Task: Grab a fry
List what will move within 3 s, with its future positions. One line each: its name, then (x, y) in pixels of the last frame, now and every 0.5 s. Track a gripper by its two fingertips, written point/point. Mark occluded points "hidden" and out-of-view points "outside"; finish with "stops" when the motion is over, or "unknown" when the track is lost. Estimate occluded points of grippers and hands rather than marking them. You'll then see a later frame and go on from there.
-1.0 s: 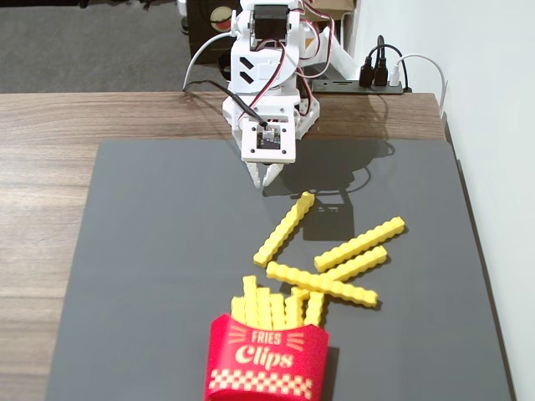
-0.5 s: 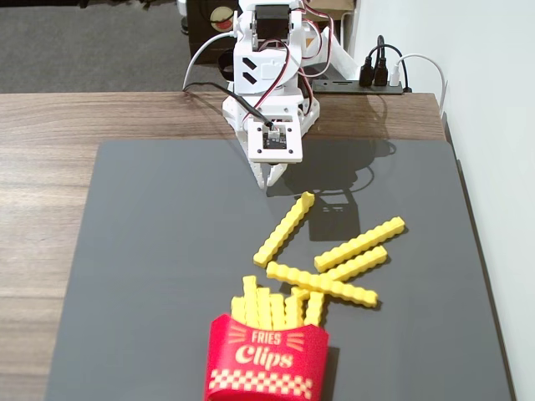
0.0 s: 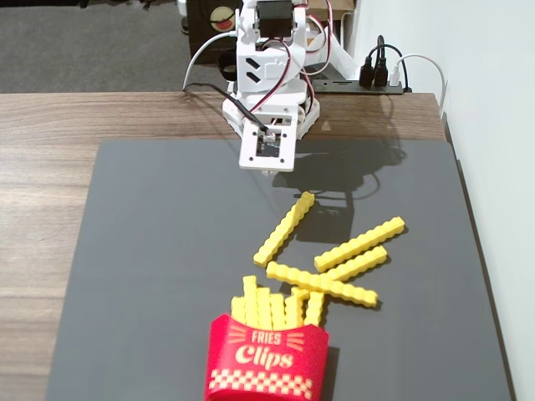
yellow crinkle fry: (284, 229) (284, 229) (284, 229) (284, 229) (285, 230) (279, 224) (253, 182)
gripper: (269, 173)/(269, 173) (293, 169)/(293, 169) (292, 189)/(313, 195) (296, 205)/(318, 210) (297, 204)/(309, 207) (289, 194)/(295, 196) (248, 156)/(254, 156)

